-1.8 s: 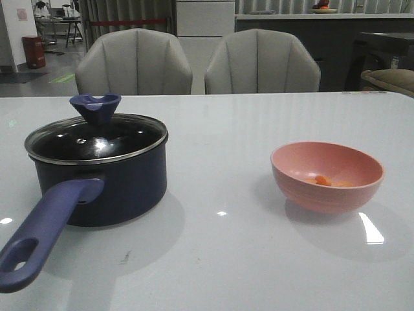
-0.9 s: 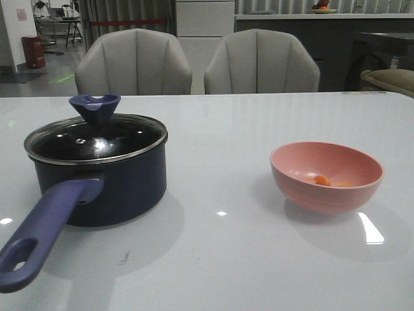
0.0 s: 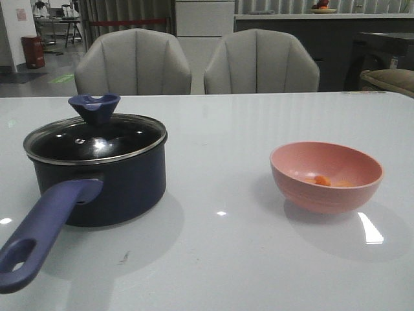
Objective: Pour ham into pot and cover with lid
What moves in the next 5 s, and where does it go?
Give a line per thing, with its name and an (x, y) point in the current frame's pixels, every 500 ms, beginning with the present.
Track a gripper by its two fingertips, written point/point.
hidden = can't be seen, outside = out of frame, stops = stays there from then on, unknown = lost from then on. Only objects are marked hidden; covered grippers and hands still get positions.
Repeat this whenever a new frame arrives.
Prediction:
glass lid with blue knob: (96, 135) (96, 135) (96, 135) (96, 135) (96, 135) (96, 135) (96, 135) (96, 135) (44, 117) (5, 104) hidden
robot's left gripper: outside outside outside outside/(32, 62) (95, 99)/(144, 92) (130, 127)/(176, 125) (130, 147)/(176, 145) (136, 149)/(172, 147) (106, 98)/(144, 99) outside outside

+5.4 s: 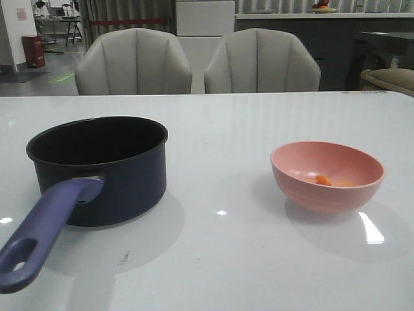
robot's right gripper: outside outside outside outside outside outside outside outside outside (400, 91)/outside (356, 145)/(384, 149)

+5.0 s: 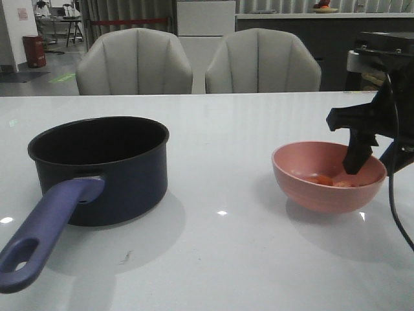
pink bowl: (329, 176) (243, 124) (158, 71) (104, 49) (82, 58) (94, 94) (83, 103) (95, 83) (104, 27) (155, 31) (246, 81)
orange ham slices: (329, 183) (243, 134) (157, 85) (108, 78) (97, 98) (110, 133) hidden hidden hidden hidden hidden
robot's right gripper: (356, 143)/(386, 147) (335, 114)/(348, 117) (202, 36)/(214, 38) outside outside (119, 23)/(126, 8) (90, 23)/(91, 6) (135, 14)/(145, 4) outside outside (306, 34)/(318, 36)

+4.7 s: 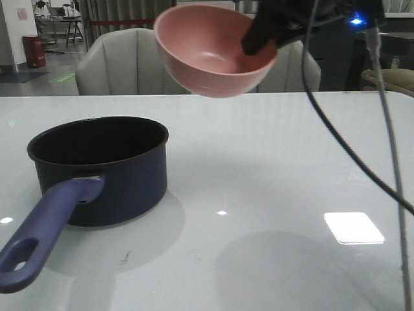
pink bowl: (216, 51) (270, 107) (311, 157) (317, 176) stops
robot's right gripper: (255, 11)/(267, 13) (335, 66)/(347, 68) (341, 127)/(353, 128) (343, 146)/(355, 146) (339, 129)/(367, 130) outside outside stops

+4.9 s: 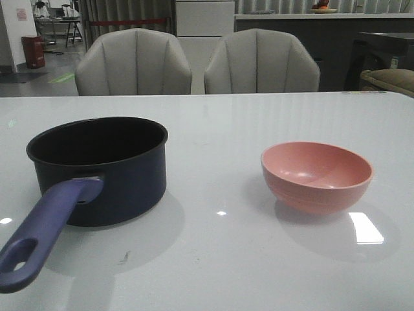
glass lid with blue knob: hidden hidden hidden hidden hidden hidden hidden hidden (79, 104) (90, 122) (99, 129)
robot's left gripper: outside outside outside outside outside outside outside (24, 96)/(60, 94) (124, 113)/(156, 113) (134, 137)/(164, 139) (138, 143)/(168, 145)

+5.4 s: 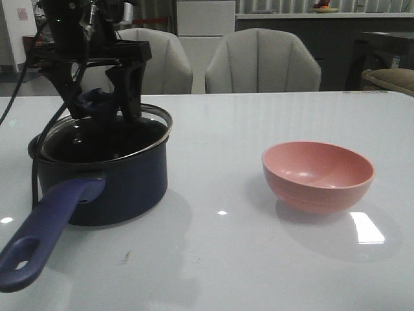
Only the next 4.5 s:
robot's left gripper: (143, 149)/(181, 150) (132, 133)/(172, 135) (101, 89)/(144, 92) outside/(35, 20) outside stops

